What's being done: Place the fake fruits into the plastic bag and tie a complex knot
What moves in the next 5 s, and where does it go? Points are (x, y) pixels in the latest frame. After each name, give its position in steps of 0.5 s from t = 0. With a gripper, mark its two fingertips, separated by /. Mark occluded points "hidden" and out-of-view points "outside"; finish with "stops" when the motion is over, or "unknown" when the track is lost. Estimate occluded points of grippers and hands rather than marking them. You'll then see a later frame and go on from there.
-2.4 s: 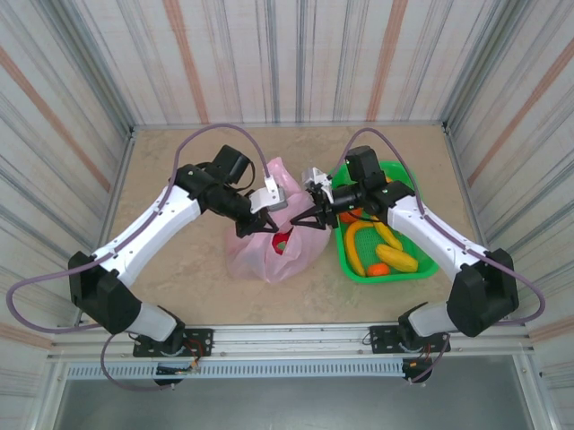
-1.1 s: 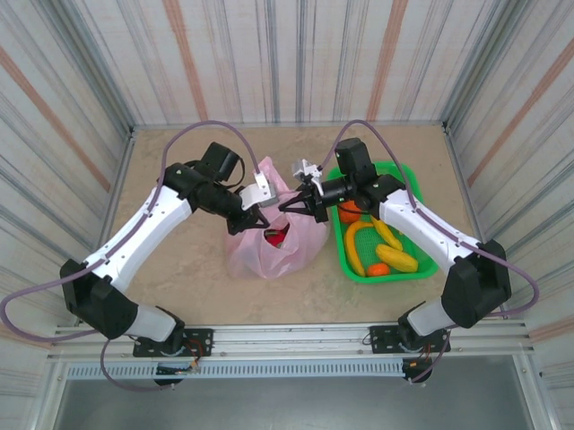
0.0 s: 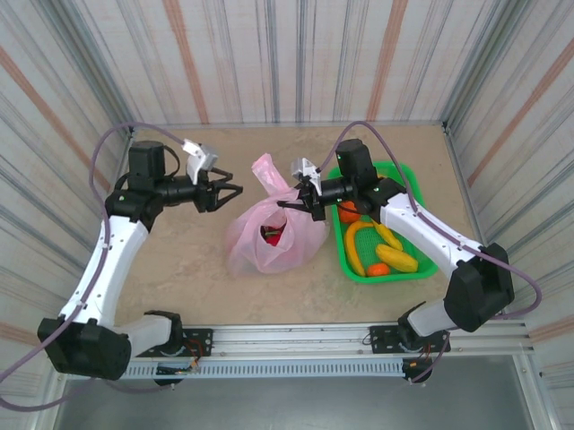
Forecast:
robot's left gripper: (233, 178)/(242, 190) (242, 165)/(252, 170) (274, 171)/(279, 176) (276, 176)/(276, 190) (274, 189)/(277, 204) (273, 196)/(278, 208) (276, 202)/(278, 206) (272, 209)/(272, 209) (268, 206)/(268, 206) stops
robot's right gripper: (278, 204)/(278, 203) (278, 204)/(278, 204) (277, 206)/(277, 206) (280, 205)/(280, 205) (280, 196)/(280, 196) (280, 192)/(280, 192) (279, 190)/(279, 189) (289, 194)/(292, 182) (307, 209)/(313, 177) (283, 212)/(288, 183) (272, 209)/(276, 190)

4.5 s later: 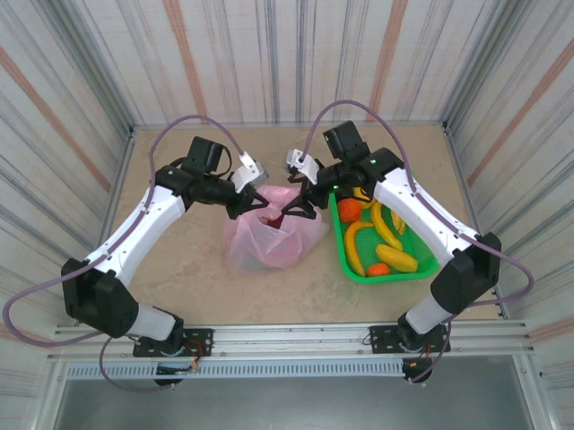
robot's left gripper: (267, 205)/(267, 205) (266, 204)/(266, 204) (264, 202)/(264, 202) (233, 178)/(242, 187) (232, 194)/(242, 198) (251, 197)/(259, 204) (261, 196)/(265, 202) (264, 196)/(267, 201) (266, 199)/(266, 199) stops
robot's right gripper: (283, 212)/(289, 183) (272, 210)/(277, 190) (272, 196)/(272, 196) (275, 196)/(275, 196) (271, 192)/(271, 192) (270, 189)/(270, 189) (270, 192)/(270, 192) (270, 192)/(270, 192) (270, 192)/(270, 192) (275, 201)/(286, 183) (307, 193)/(321, 179)

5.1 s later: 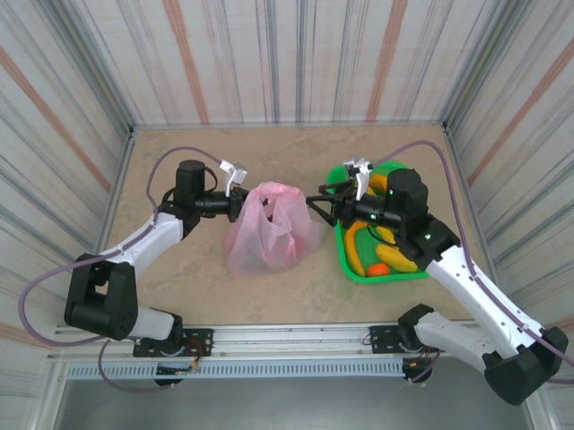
robot's left gripper: (267, 202)/(267, 202) (268, 204)/(268, 204) (268, 204)/(268, 204) (268, 205)/(268, 205) (268, 205)/(268, 205) (268, 205)/(268, 205) (268, 205)/(268, 205) (262, 199)/(262, 199) (242, 198)/(242, 198) (230, 205)/(230, 205) (224, 196)/(227, 197)
robot's right gripper: (308, 200)/(320, 189) (293, 214)/(301, 212) (290, 210)/(299, 206) (288, 204)/(297, 199) (288, 199)/(297, 193) (287, 198)/(294, 192) (284, 196)/(289, 192) (295, 199)/(296, 199) (316, 209)/(316, 208) (324, 218)/(324, 218) (322, 220)/(339, 204)

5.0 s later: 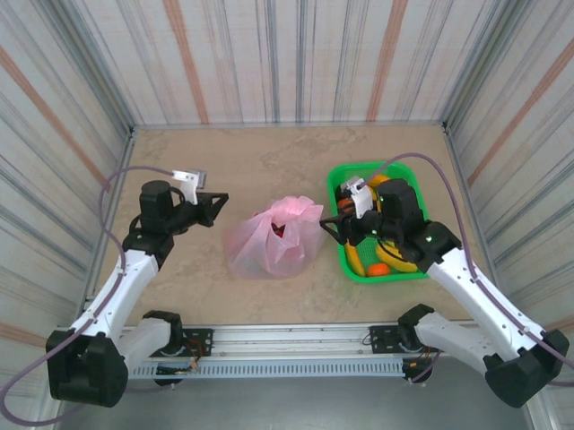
robot's left gripper: (225, 196)/(227, 197) (223, 197)/(226, 198) (223, 198)/(226, 199) (222, 199)/(226, 200) (231, 213)/(237, 215) (247, 232)/(253, 233) (249, 240)/(259, 243) (248, 236)/(260, 239) (216, 210)/(230, 207) (248, 222)/(255, 211) (256, 220)/(259, 216)
robot's right gripper: (321, 223)/(337, 211) (295, 217)/(309, 184) (284, 228)/(287, 195) (279, 210)/(280, 209) (279, 207)/(279, 207) (274, 209)/(274, 209) (272, 211)/(272, 211) (262, 215)/(262, 215) stops

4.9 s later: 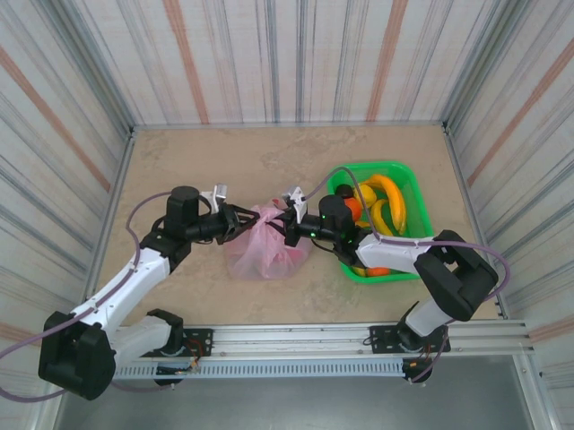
robot's right gripper: (263, 218)/(263, 218) (264, 220)/(264, 220) (264, 220)/(264, 220) (264, 220)/(265, 219) (275, 215)/(289, 200) (297, 231)/(311, 221) (292, 233)/(303, 227) (292, 224)/(296, 222) (306, 225)/(306, 225) (309, 230)/(310, 230) (318, 233)/(330, 220)

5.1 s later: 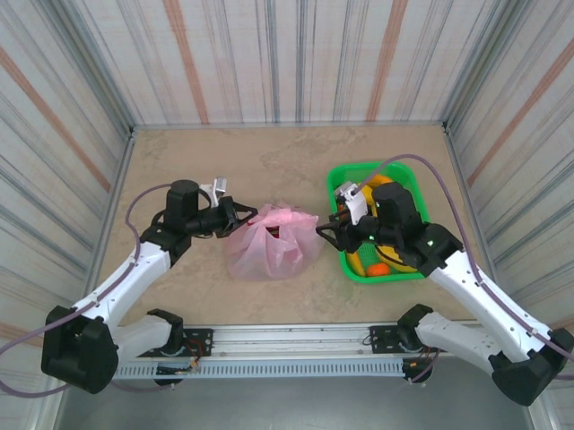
robot's left gripper: (256, 212)/(256, 212) (256, 212)/(256, 212) (257, 211)/(257, 211) (257, 210)/(257, 210) (257, 210)/(257, 210) (256, 212)/(256, 212) (241, 208)/(241, 208) (221, 220)/(221, 220) (218, 224)/(218, 224) (203, 208)/(210, 199) (162, 194)/(182, 179)
robot's right gripper: (318, 230)/(330, 219) (304, 240)/(317, 240) (298, 228)/(310, 229) (297, 229)/(310, 231) (295, 226)/(306, 224) (303, 227)/(303, 227) (324, 228)/(324, 228) (351, 233)/(351, 233) (351, 239)/(351, 239) (356, 217)/(372, 219) (380, 209)/(412, 210)

